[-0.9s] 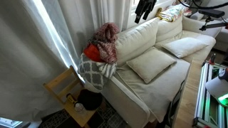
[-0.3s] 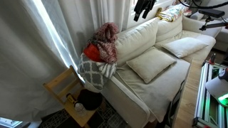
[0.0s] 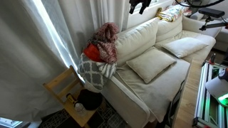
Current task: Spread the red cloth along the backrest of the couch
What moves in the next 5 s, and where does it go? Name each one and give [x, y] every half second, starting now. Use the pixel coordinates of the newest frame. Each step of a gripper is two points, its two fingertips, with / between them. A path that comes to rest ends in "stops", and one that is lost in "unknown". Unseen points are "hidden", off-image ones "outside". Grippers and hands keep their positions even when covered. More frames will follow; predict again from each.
red patterned cloth: [107, 42] [107, 42] [107, 42] [107, 42] [107, 42] [107, 42] [107, 42] [109, 38] [112, 36] [117, 33] [122, 31]
black robot gripper: [131, 14]/[141, 14] [115, 10]/[126, 14] [104, 16]/[115, 22] [102, 19]/[113, 24] [102, 21]/[112, 25] [106, 23]/[112, 26] [109, 25]/[112, 26] [119, 14]/[121, 14] [124, 10]/[126, 11] outside outside

